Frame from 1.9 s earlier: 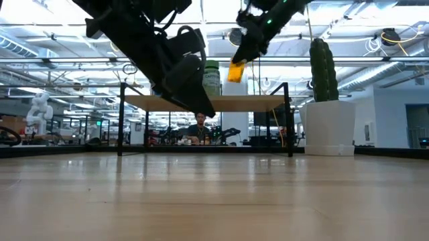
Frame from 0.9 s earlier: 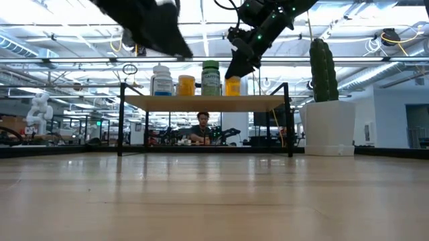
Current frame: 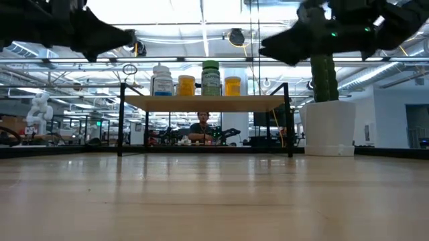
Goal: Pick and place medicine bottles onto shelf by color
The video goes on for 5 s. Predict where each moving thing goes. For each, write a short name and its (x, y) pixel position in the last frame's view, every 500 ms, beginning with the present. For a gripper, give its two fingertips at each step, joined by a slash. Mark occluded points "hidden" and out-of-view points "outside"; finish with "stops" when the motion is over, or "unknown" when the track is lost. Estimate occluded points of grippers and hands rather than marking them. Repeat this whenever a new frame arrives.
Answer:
robot's left gripper: (134, 38)/(133, 34) (122, 47)/(122, 47) (108, 62)/(108, 62) (109, 79)/(109, 79) (110, 88)/(109, 88) stops
robot's right gripper: (260, 41)/(258, 49) (293, 32)/(290, 37) (314, 48)/(314, 48) (321, 59)/(321, 59) (326, 81)/(326, 81) (323, 53)/(323, 53) (335, 21)/(335, 21) (327, 36)/(327, 36) (335, 33)/(335, 33) (344, 20)/(344, 20) (343, 21)/(343, 21)

